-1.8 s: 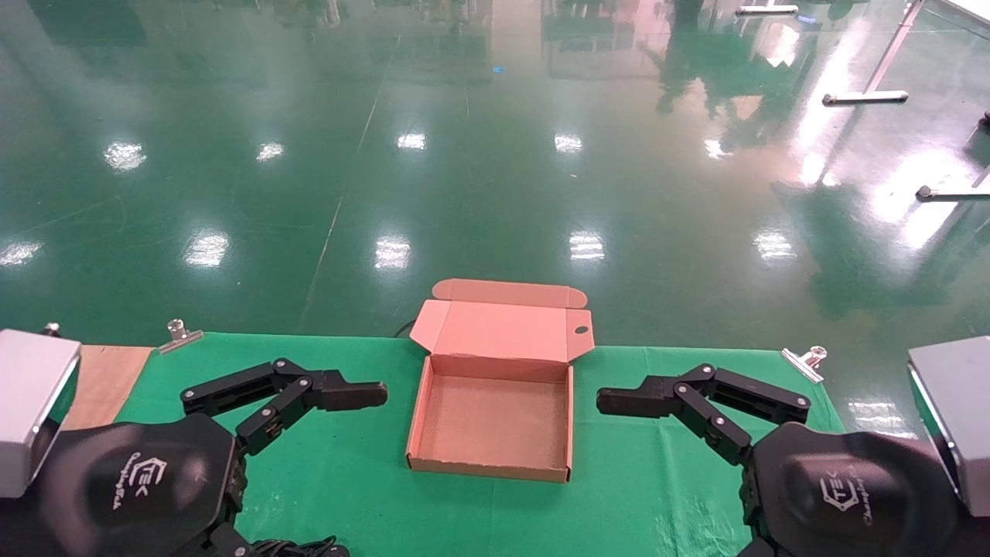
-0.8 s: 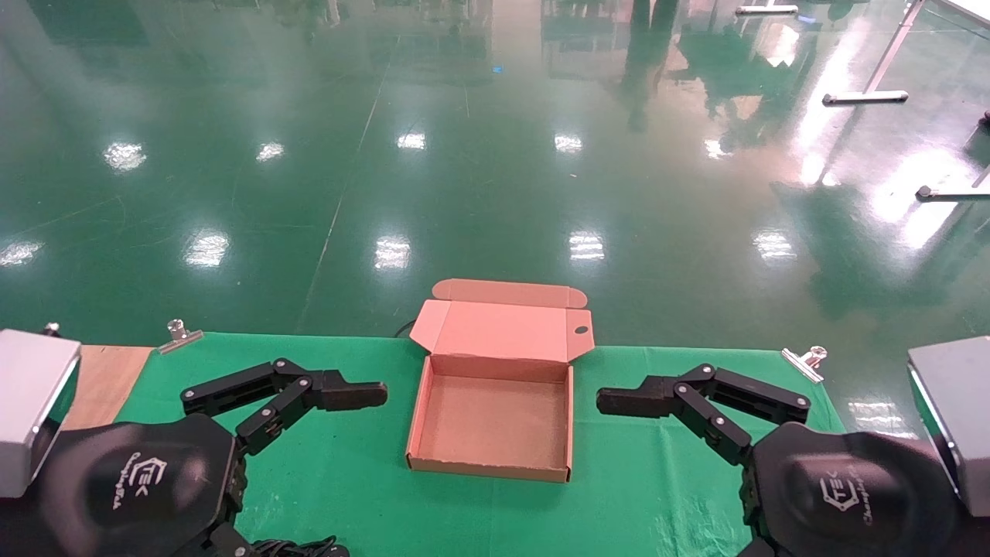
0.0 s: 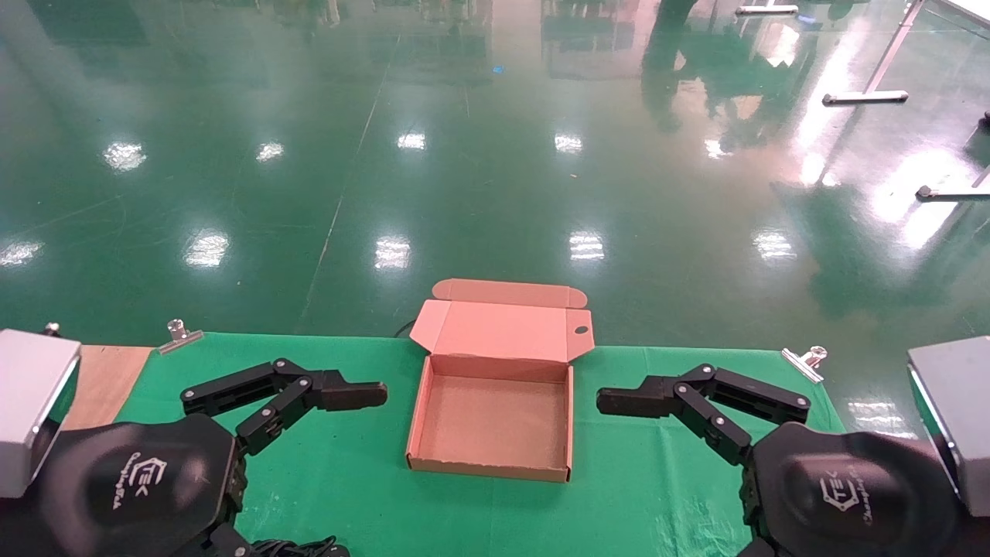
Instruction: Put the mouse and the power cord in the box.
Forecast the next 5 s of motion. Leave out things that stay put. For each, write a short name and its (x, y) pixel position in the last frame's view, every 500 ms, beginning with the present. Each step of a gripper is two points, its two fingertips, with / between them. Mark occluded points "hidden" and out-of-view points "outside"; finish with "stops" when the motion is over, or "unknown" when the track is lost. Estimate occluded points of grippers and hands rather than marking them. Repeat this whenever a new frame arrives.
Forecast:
black power cord: (291, 554) (291, 554) (291, 554) (291, 554) (291, 554) (291, 554) (291, 554) (291, 554) (291, 554) hidden (283, 528)
robot's left gripper: (367, 553)/(370, 412) (367, 553)/(370, 412) (368, 555)/(372, 415) outside/(376, 487) outside/(297, 507) outside/(267, 517) outside/(266, 524) outside/(265, 530) outside/(264, 542) outside outside/(256, 548)
robot's right gripper: outside/(608, 442) outside/(608, 442) outside/(607, 446) outside outside/(706, 553) outside/(707, 526) outside/(692, 541) outside/(702, 547) outside outside outside

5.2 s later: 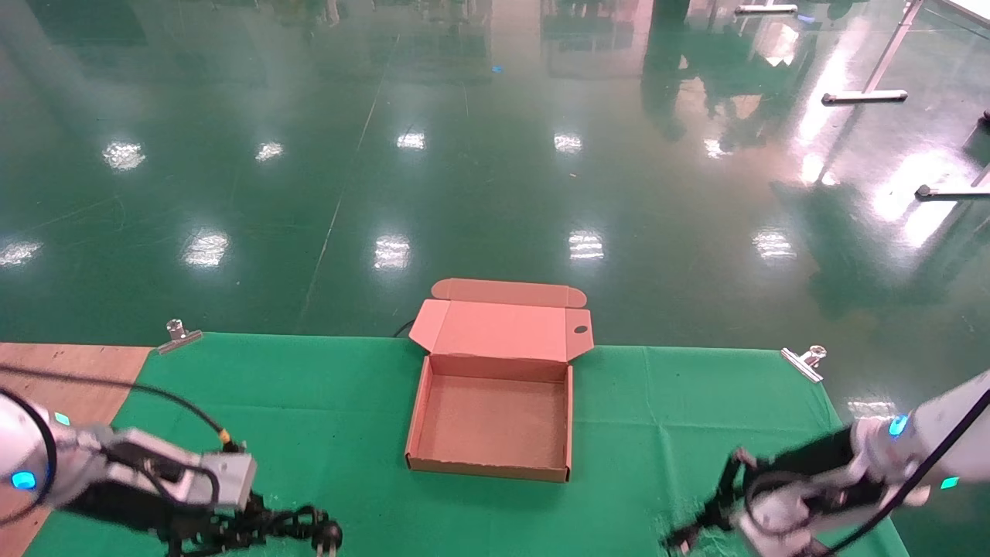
black power cord: (283, 528) (331, 367) (422, 241) (499, 309) (494, 358) (488, 368) (483, 379) stops
black wired mouse: (679, 548) (611, 379) (555, 333) (609, 322) (599, 333) (576, 359) (553, 385) (519, 403) (468, 410) (460, 418) (471, 422)
robot's left gripper: (254, 530)/(259, 515) (313, 371)/(318, 357) (395, 264)/(399, 251) (485, 314)/(487, 302) (479, 359)/(481, 348) (478, 383)/(480, 373) (476, 380)/(479, 362) (404, 371)/(399, 331) (321, 396)/(308, 340) (325, 431)/(312, 373) (328, 433)/(315, 376)
robot's right gripper: (710, 528)/(706, 523) (638, 370)/(636, 365) (569, 290)/(567, 285) (596, 276)/(595, 272) (624, 284)/(623, 279) (630, 291)/(629, 286) (588, 324)/(587, 319) (501, 354)/(499, 349) (451, 363)/(450, 359) (483, 409)/(481, 405) (492, 416)/(489, 410)

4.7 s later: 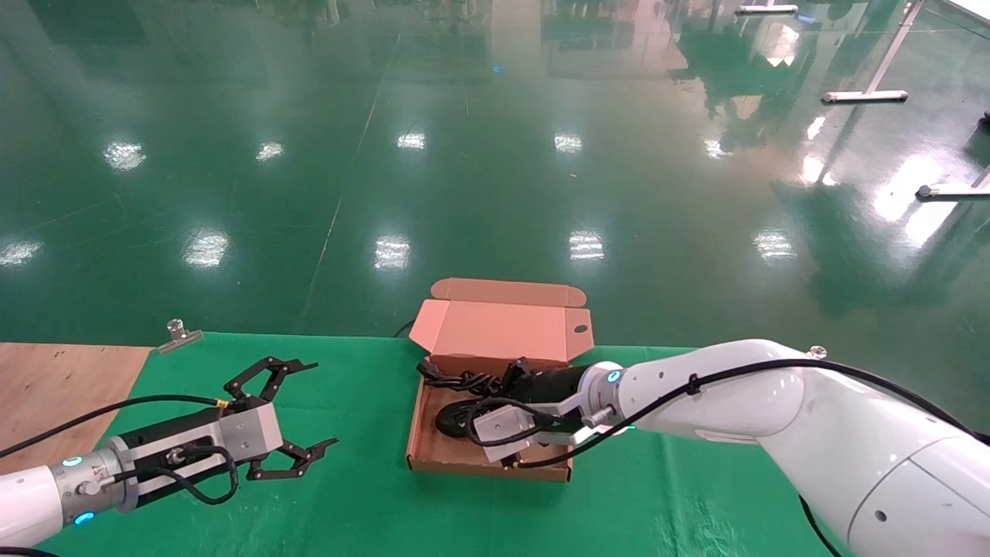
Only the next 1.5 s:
robot's left gripper: (327, 434)/(315, 376) (328, 433)/(316, 375) (347, 418)/(329, 358) (372, 396)/(347, 330)
robot's right gripper: (491, 415)/(489, 411) (493, 417)/(488, 406) (487, 445)/(479, 411) (475, 474)/(481, 411)

